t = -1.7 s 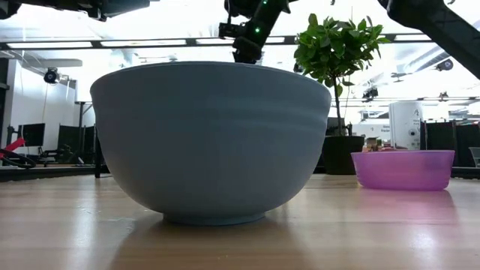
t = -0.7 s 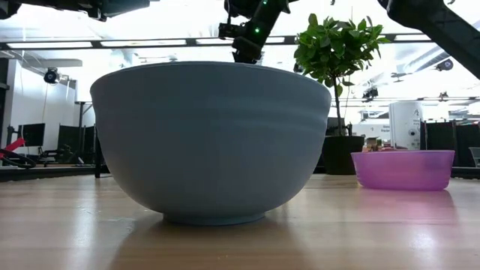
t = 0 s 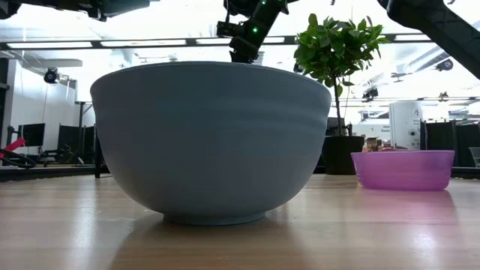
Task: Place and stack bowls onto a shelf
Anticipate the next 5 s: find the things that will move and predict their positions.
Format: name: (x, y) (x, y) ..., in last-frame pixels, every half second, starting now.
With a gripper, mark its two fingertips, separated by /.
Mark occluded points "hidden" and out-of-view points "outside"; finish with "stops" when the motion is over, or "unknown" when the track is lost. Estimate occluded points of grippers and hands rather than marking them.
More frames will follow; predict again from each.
robot's left gripper: (147, 3)/(147, 3) (147, 3)/(147, 3) (147, 3)/(147, 3) (147, 3)/(147, 3) (147, 3)/(147, 3) (147, 3)/(147, 3) (147, 3)/(147, 3) (147, 3)/(147, 3) (148, 0)/(148, 0) outside (177, 59)/(177, 59)
robot's right gripper: (227, 83)/(227, 82) (226, 82)/(227, 82) (226, 82)/(227, 82) (226, 82)/(227, 82) (218, 65)/(220, 66) (200, 77)/(200, 78) (203, 89)/(203, 89) (217, 43)/(217, 43) (271, 32)/(271, 32) (301, 79)/(301, 79) (305, 87)/(305, 87)

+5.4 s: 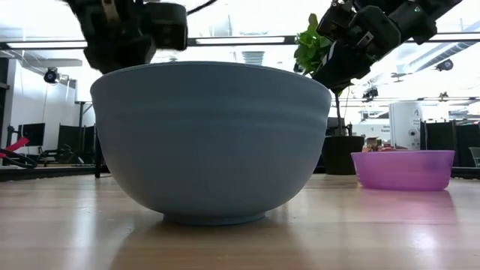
gray bowl: (210, 140) (210, 140) (211, 138) (208, 115) (179, 39) (171, 41) (164, 65) (162, 77) (161, 84) stops
robot's left gripper: (150, 114)/(150, 114) (168, 84)/(166, 79) (175, 125)/(173, 110) (181, 135)/(181, 134) (186, 54)/(186, 54) (153, 40)/(153, 40) (145, 71)/(145, 71) (141, 77)/(142, 76) (140, 70)/(146, 68) (165, 53)/(167, 52) (161, 78)/(161, 78)

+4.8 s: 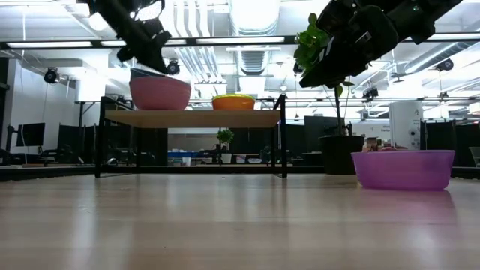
translucent purple bowl: (403, 170) (403, 170) (403, 170) (403, 170) (403, 170) (403, 170) (403, 170) (403, 170) (406, 170) (411, 170) (385, 153)
robot's left gripper: (166, 72)/(166, 72) (157, 77)/(157, 77) (165, 59)/(165, 59) (160, 74)/(160, 74) (167, 49)/(167, 49) (151, 77)/(151, 77) (160, 77)/(160, 77) (176, 48)/(176, 48) (178, 40)/(178, 40) (174, 48)/(174, 48) (170, 48)/(170, 48)
robot's right gripper: (302, 82)/(301, 82) (301, 82)/(301, 82) (301, 82)/(301, 82) (301, 82)/(301, 82) (299, 80)/(299, 80) (299, 79)/(299, 79) (299, 79)/(299, 79) (304, 65)/(304, 65) (354, 114)/(354, 114) (364, 149)/(370, 148) (372, 176)/(375, 172)

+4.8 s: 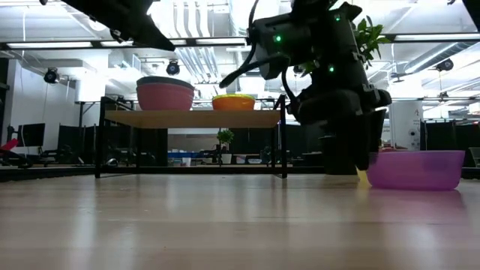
translucent purple bowl: (413, 170) (342, 128) (271, 86) (251, 81) (244, 84) (238, 87) (236, 92) (235, 96) stops
robot's left gripper: (172, 48)/(172, 48) (170, 48)/(170, 48) (170, 48)/(170, 48) (170, 48)/(170, 48) (170, 46)/(170, 46) (170, 46)/(170, 46) (170, 46)/(170, 46) (167, 47)/(167, 47) (156, 33)/(156, 33) (78, 67)/(78, 67) outside
robot's right gripper: (370, 170)/(376, 165) (372, 166)/(372, 166) (274, 80)/(274, 80) (233, 24)/(233, 24) (233, 74)/(233, 74) (237, 87)/(237, 87) (233, 81)/(234, 80) (217, 76)/(217, 77) (249, 52)/(249, 52) (286, 41)/(286, 41) (291, 40)/(291, 40)

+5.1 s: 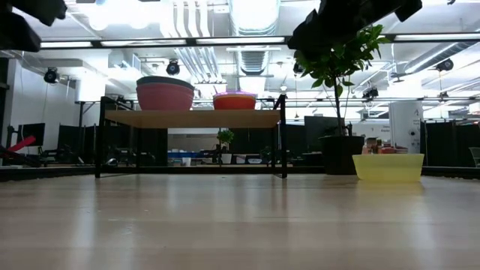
red bowl: hidden hidden hidden hidden (150, 29) (165, 35) (165, 56) (169, 76) (162, 82) stops
robot's left gripper: outside outside outside (7, 77)/(7, 77) (132, 48)/(132, 48) (132, 40)/(132, 40) (147, 53)/(147, 53) (150, 69)/(151, 69) (145, 69)/(148, 68) (151, 51)/(154, 51) (162, 59)/(162, 59)

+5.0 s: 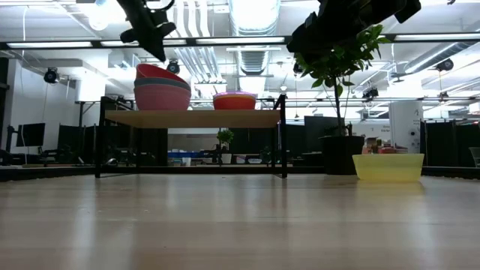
robot's left gripper: (162, 59)/(162, 59) (148, 69)/(148, 69) (145, 80)/(145, 80) (183, 52)/(183, 52) (198, 66)/(198, 66) (194, 72)/(194, 72) (175, 80)/(175, 80) (178, 68)/(178, 68) (197, 34)/(197, 34) outside outside
robot's right gripper: (290, 45)/(290, 45) (290, 44)/(290, 44) (289, 44)/(289, 44) (289, 43)/(289, 43) (289, 43)/(289, 43) (289, 44)/(289, 44) (288, 42)/(288, 42) (288, 42)/(288, 42) (285, 44)/(285, 44) (297, 57)/(297, 57) (347, 125)/(347, 125)

